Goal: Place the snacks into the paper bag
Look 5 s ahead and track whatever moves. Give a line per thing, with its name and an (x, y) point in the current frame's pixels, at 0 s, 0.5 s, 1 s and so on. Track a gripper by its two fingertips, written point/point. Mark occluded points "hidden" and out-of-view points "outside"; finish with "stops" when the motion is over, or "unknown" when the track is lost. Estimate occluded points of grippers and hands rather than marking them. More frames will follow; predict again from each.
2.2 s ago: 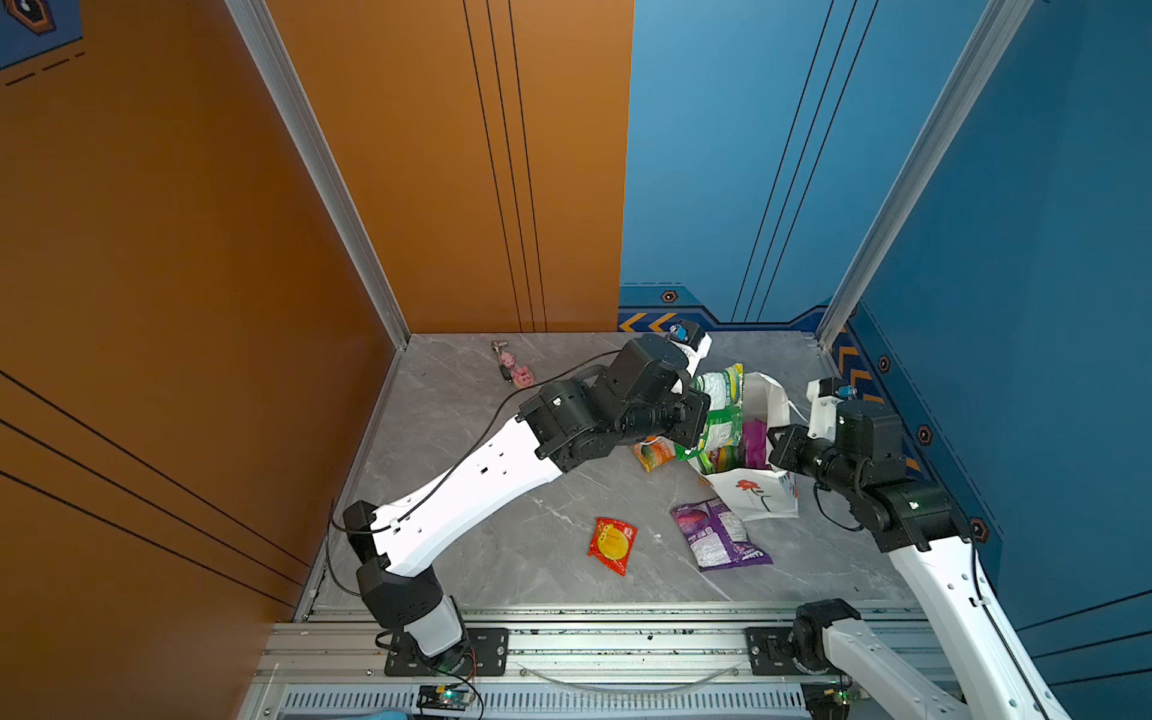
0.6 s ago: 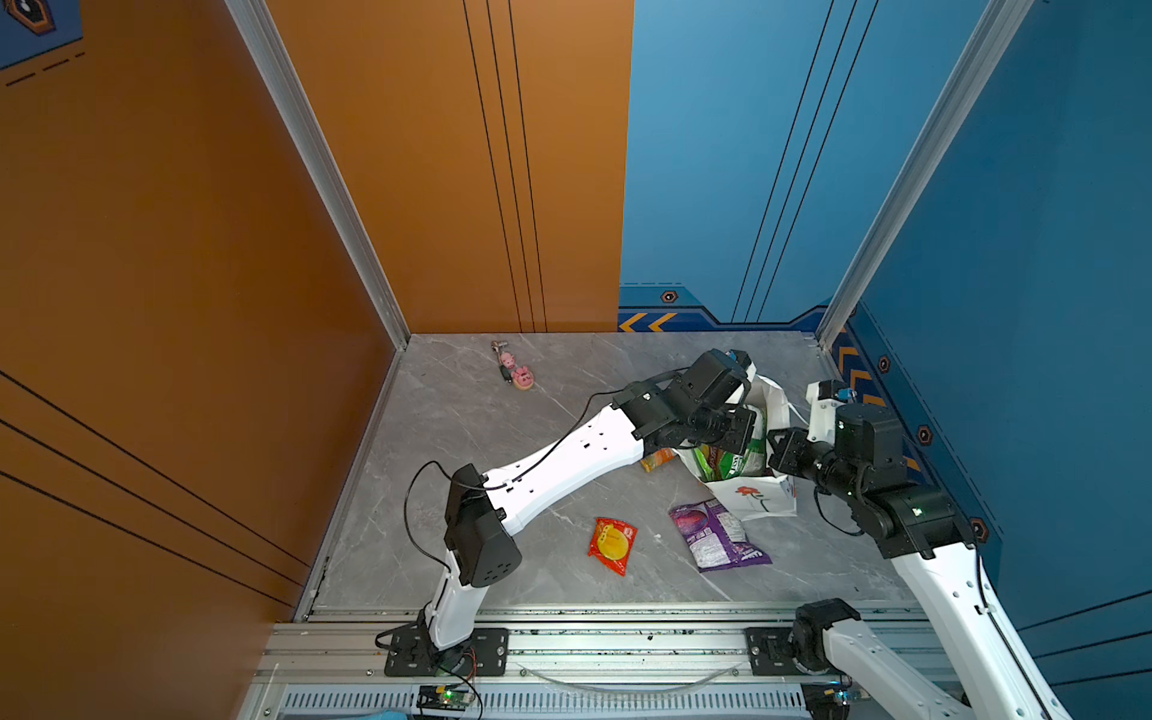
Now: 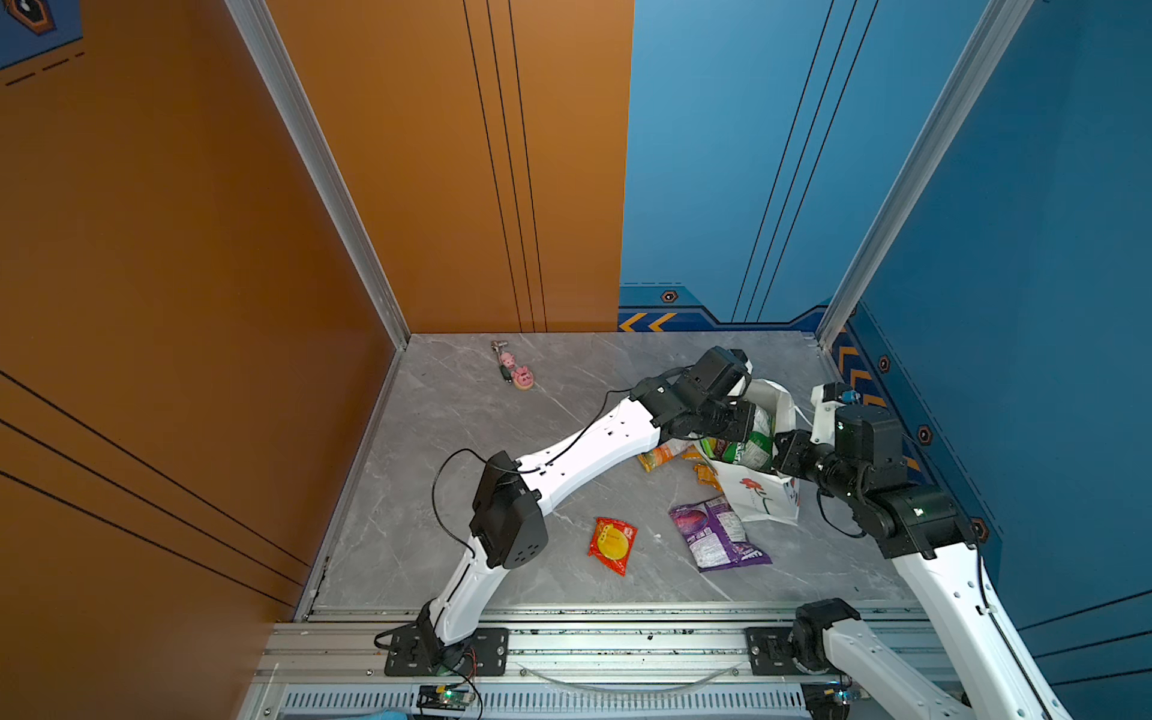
white paper bag with red flower: (754, 454) (758, 456) (757, 456) (756, 455) (762, 454) (765, 454) (765, 454) (766, 454) (772, 454) stops
green snack packet: (743, 441) (748, 440) (746, 443) (747, 443) (754, 438) (757, 437) (758, 437) (759, 441) (765, 442) stops
robot's left gripper: (750, 427)/(753, 428) (749, 427)/(751, 427) (732, 426)/(754, 430) (706, 412)/(743, 418) (651, 407)/(700, 417) (581, 422)/(630, 427) (529, 455)/(578, 456) (565, 496)/(611, 507) (656, 527)/(692, 567) (713, 545)/(726, 595) (731, 535)/(737, 570)
robot's right gripper: (776, 437)/(777, 438) (780, 440)/(780, 440) (783, 440)/(784, 441) (788, 439)/(789, 439) (798, 439)/(798, 440) (801, 438)/(802, 438) (801, 438)/(802, 439) (804, 439)/(805, 439) (813, 441)/(814, 441) stops

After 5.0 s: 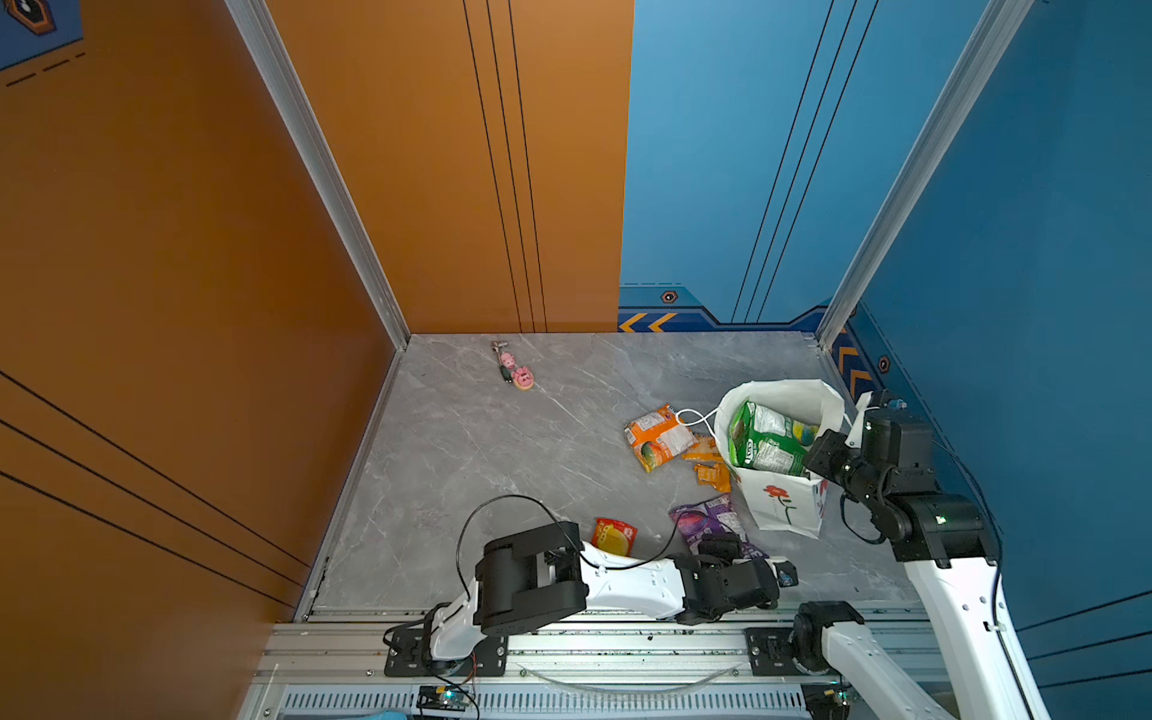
white paper bag with red flower: (779, 455) (779, 455) (778, 455) (775, 455) (763, 454) (749, 453) (739, 452) (743, 452) (758, 454) stops
green snack packet: (772, 439) (772, 439) (771, 439) (768, 438) (754, 439) (738, 442) (727, 442) (731, 440) (747, 434) stops
purple snack packet: (716, 533) (714, 530) (697, 517) (666, 493) (630, 457) (605, 435) (597, 429) (611, 409) (668, 385) (715, 382) (734, 401)
robot's left gripper: (731, 535)/(737, 570) (722, 539)/(725, 553) (695, 528)/(695, 528) (658, 506)/(658, 506) (611, 450)/(611, 450) (597, 437)/(597, 437) (585, 431)/(585, 431) (600, 408)/(600, 408) (660, 382)/(660, 382) (711, 382)/(711, 382) (732, 404)/(732, 404)
robot's right gripper: (818, 441)/(819, 441) (817, 441)/(817, 441) (817, 441)/(818, 441) (815, 439)/(816, 440) (798, 433)/(799, 434) (783, 431)/(784, 432) (761, 430)/(761, 431) (775, 427)/(776, 427) (793, 431)/(794, 432) stops

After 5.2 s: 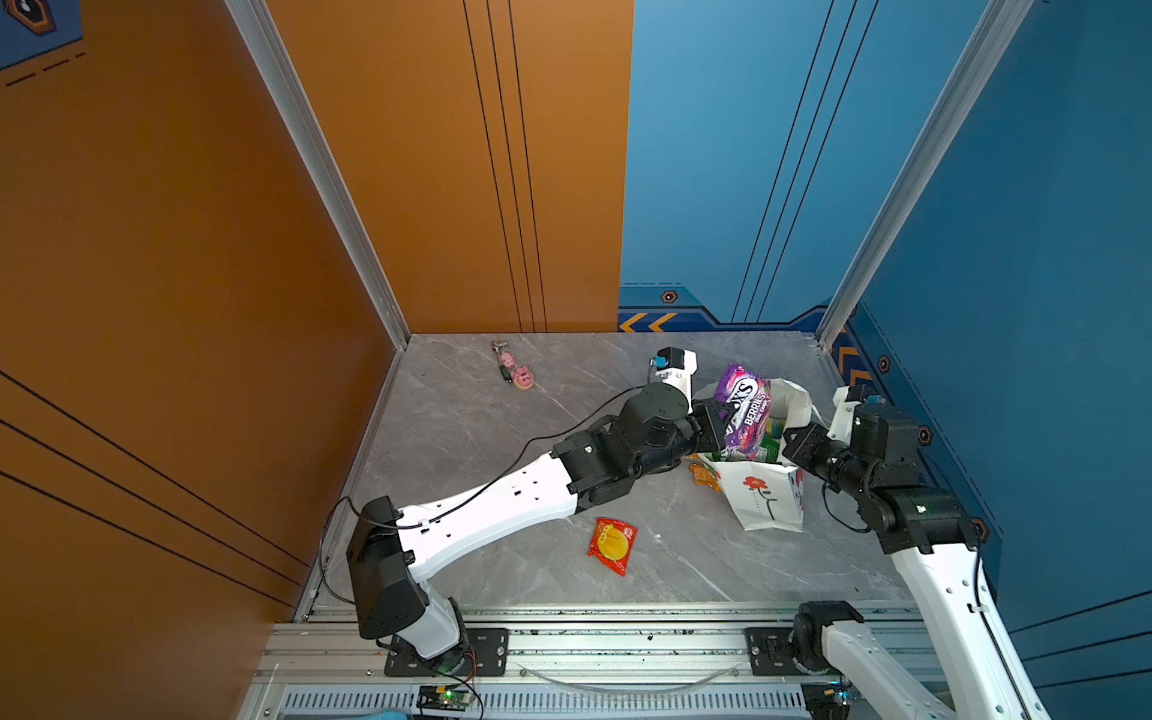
purple snack packet: (742, 409) (749, 418) (752, 424) (755, 429) (756, 433) (756, 436) (752, 443) (750, 447) (755, 445) stops
robot's left gripper: (734, 410)/(735, 410) (740, 421)/(741, 421) (742, 425)/(743, 425) (749, 433)/(749, 432) (748, 435)/(749, 435) (745, 438)/(749, 436) (727, 440)/(756, 431) (703, 424)/(747, 414) (693, 415)/(742, 410) (672, 400)/(723, 399) (604, 392)/(653, 387)

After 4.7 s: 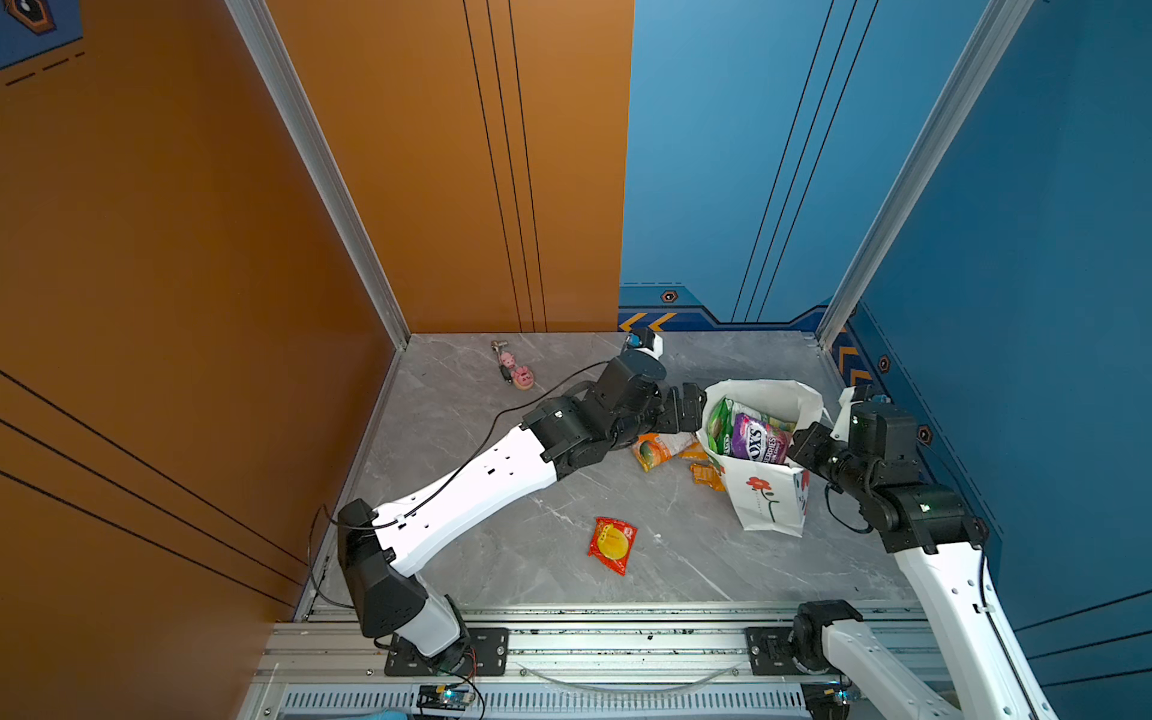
orange and white snack packet: (661, 437) (661, 437) (661, 437) (661, 437) (661, 437) (661, 437) (661, 437) (635, 441) (625, 444) stops
robot's left gripper: (653, 397)/(704, 397) (572, 397)/(619, 390) (531, 447)/(576, 438) (512, 455)/(557, 444) (561, 455)/(603, 448) (606, 447)/(644, 436) (628, 447)/(664, 438) (600, 448)/(627, 445) (544, 445)/(577, 442) (620, 439)/(651, 458) (623, 445)/(641, 458)

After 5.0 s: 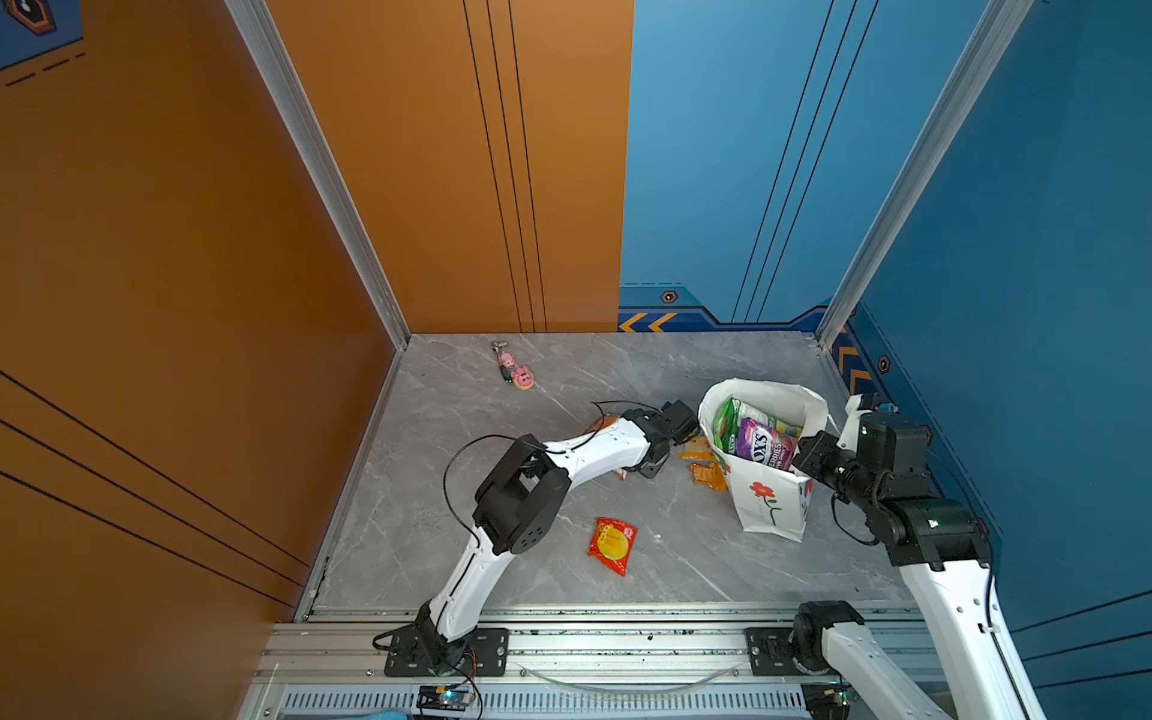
purple snack packet: (763, 446) (763, 445) (762, 444) (760, 442) (759, 442) (757, 443) (752, 443) (749, 443) (743, 445) stops
orange and white snack packet: (623, 445) (612, 443) (596, 434) (589, 429) (590, 426) (589, 419) (589, 412) (617, 385) (659, 380) (711, 387) (747, 397)
robot's left gripper: (623, 445)/(641, 458) (609, 451)/(613, 452) (599, 446)/(599, 446) (586, 440)/(586, 440) (587, 431)/(587, 431) (583, 426)/(583, 426) (585, 421)/(585, 421) (614, 391)/(614, 391) (657, 386)/(657, 385) (711, 390)/(711, 390) (746, 399)/(746, 399)
robot's right gripper: (801, 441)/(802, 442) (801, 439)/(801, 440) (799, 437)/(800, 438) (795, 435)/(796, 436) (793, 435)/(794, 435) (791, 435)/(792, 435) (786, 434)/(787, 434) (783, 433)/(783, 433) (777, 431)/(777, 431) stops

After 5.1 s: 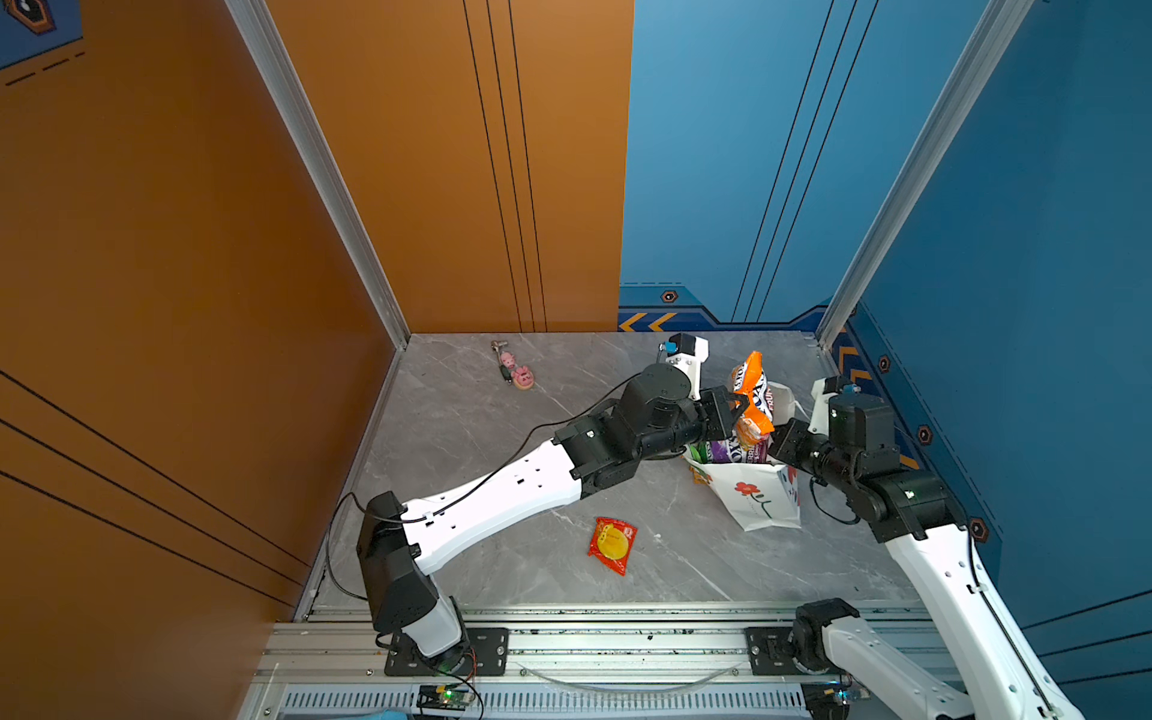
white paper bag with red flower: (747, 454) (749, 454) (747, 455) (748, 455) (762, 459) (781, 466) stops
green snack packet: (729, 439) (731, 439) (728, 439) (728, 439) hidden hidden hidden hidden hidden hidden (751, 428)
purple snack packet: (738, 448) (738, 448) (735, 447) (736, 446) hidden hidden hidden hidden hidden hidden (763, 445)
orange and white snack packet: (751, 398) (761, 412) (744, 412) (742, 414) (768, 418) (800, 425) (797, 426) (778, 425) (779, 425) (787, 425) (792, 428)
robot's left gripper: (749, 403)/(749, 402) (756, 411)/(756, 411) (738, 407)/(738, 407) (723, 412)/(724, 412) (779, 420)/(779, 420) (809, 426)/(809, 426) (789, 423)/(789, 423) (773, 423)/(781, 422) (757, 420)/(783, 422) (740, 409)/(783, 419) (662, 412)/(708, 424)
robot's right gripper: (773, 430)/(774, 431) (772, 430)/(773, 431) (772, 431)/(773, 431) (774, 431)/(774, 432) (813, 441)/(814, 441) (821, 446)/(822, 447) (811, 445)/(812, 445) (797, 440)/(798, 441) (801, 440)/(802, 441) (805, 441)/(806, 442) (813, 446)/(814, 446)

